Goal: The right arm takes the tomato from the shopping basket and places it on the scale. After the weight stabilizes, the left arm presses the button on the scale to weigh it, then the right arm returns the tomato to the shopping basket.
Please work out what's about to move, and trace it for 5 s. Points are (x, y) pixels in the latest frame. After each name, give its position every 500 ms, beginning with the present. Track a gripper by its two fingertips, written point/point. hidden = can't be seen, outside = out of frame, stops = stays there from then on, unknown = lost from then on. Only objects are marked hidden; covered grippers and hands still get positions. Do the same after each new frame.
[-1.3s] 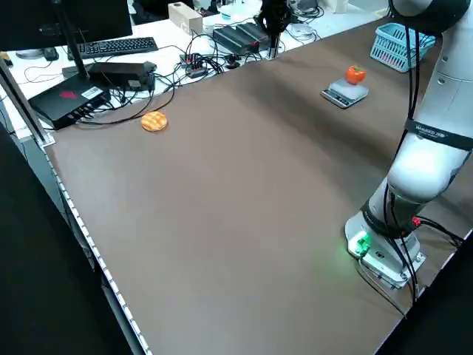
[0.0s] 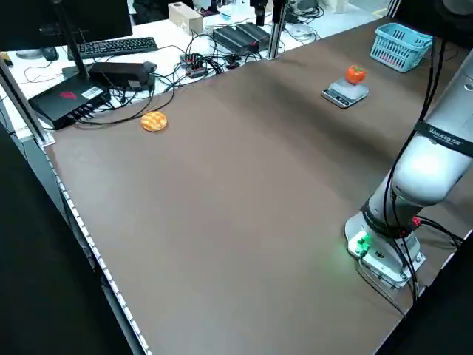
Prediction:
left gripper: (260, 26)/(276, 23) (268, 24)/(286, 18) (276, 21)/(296, 14) (281, 20)/(302, 11) (281, 20)/(302, 11) (281, 20)/(302, 11) (280, 21)/(301, 12) (279, 23)/(300, 13) (278, 24)/(299, 14) stops

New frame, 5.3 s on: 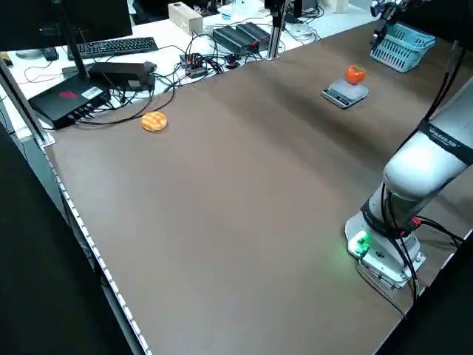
red tomato: (356, 75) (356, 75) (356, 75) (356, 75) (356, 75) (356, 75) (354, 74) (358, 64) (369, 42) (380, 21) (395, 13)
right gripper: (371, 44)/(373, 50) (367, 51)/(370, 58) (362, 58)/(366, 66) (358, 64)/(363, 73) (356, 67)/(364, 73) (354, 69)/(365, 74) (354, 69)/(364, 73) (358, 59)/(367, 63) (369, 38)/(373, 42) (380, 17)/(379, 22) (395, 10)/(394, 15)

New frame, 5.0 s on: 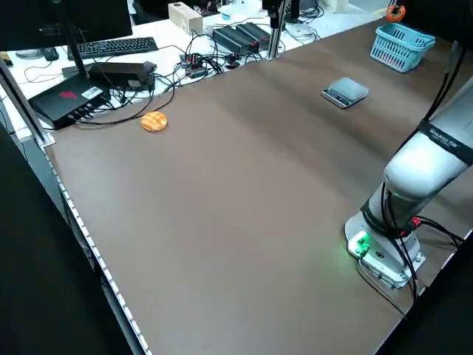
red tomato: (395, 13) (396, 23) (398, 33) (398, 41) (397, 45) (397, 49) stops
right gripper: (395, 10)/(394, 15) (397, 19)/(394, 24) (399, 28)/(395, 33) (401, 35)/(395, 40) outside outside outside outside outside outside outside

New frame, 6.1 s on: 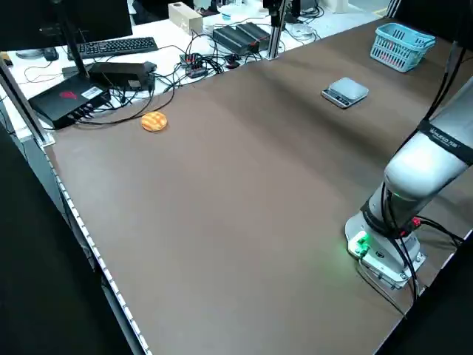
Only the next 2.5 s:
left gripper: (276, 27)/(296, 17) (280, 19)/(300, 11) (284, 11)/(304, 5) (287, 5)/(307, 0) stops

